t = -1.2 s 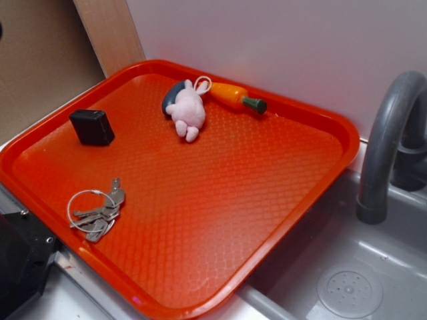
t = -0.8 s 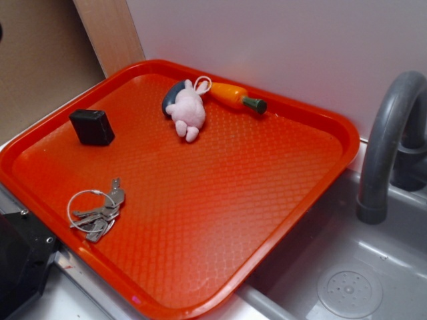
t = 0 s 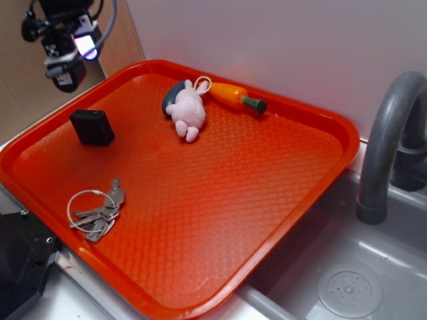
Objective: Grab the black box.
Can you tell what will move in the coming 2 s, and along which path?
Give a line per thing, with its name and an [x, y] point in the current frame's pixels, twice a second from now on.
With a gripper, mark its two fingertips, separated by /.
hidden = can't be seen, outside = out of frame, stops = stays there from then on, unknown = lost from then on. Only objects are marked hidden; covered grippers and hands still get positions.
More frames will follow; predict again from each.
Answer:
black box: [92, 127] [92, 128] [92, 131] [84, 125] [85, 89]
robot's right gripper: [92, 58]/[79, 82] [93, 91]/[75, 120] [112, 110]/[93, 138] [102, 124]/[85, 143] [96, 75]/[87, 90]

